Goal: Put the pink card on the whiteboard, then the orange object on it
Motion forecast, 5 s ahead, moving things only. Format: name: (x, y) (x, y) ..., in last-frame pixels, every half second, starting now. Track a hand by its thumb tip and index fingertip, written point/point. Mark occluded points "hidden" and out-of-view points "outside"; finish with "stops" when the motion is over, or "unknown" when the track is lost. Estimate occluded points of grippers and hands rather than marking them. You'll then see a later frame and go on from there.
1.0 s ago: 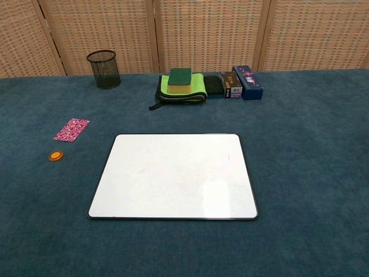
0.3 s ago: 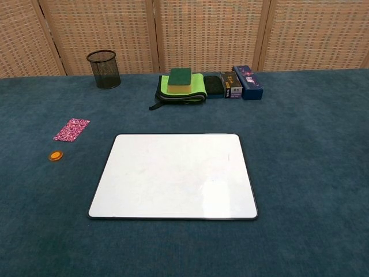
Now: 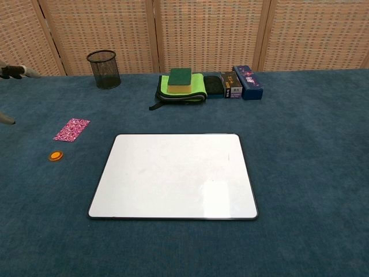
pink patterned card: (72, 130) (72, 130) (72, 130) (72, 130) (72, 130) (72, 129) (72, 124) (72, 114) (97, 114) (133, 135) (156, 146)
robot hand: (14, 122)/(40, 76) (54, 133)/(75, 100) (60, 134)/(78, 106) (62, 138)/(79, 111) (66, 142)/(82, 117) (68, 143)/(82, 117) (67, 137)/(80, 112) (66, 125)/(78, 103) (93, 119)/(100, 103) (126, 142)/(137, 122) (142, 156)/(163, 128)

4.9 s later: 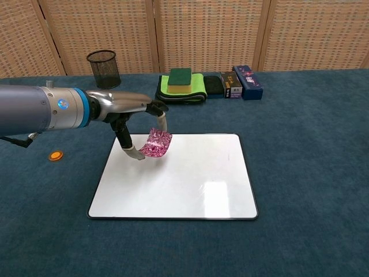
pink patterned card: (156, 144) (158, 152) (159, 155) stops
round orange magnet: (56, 156) (56, 156) (56, 156) (56, 156) (56, 156) (56, 156) (55, 156) (68, 142) (104, 127) (145, 135) (155, 148)
robot hand: (144, 158)/(164, 131) (133, 150)/(161, 114) (95, 151)/(120, 121) (55, 159)/(72, 140) (49, 162)/(62, 147) (49, 163)/(61, 148) (51, 163)/(62, 151) (64, 148)/(74, 137) (101, 134)/(109, 123) (142, 142)/(150, 131) (151, 153)/(164, 133)

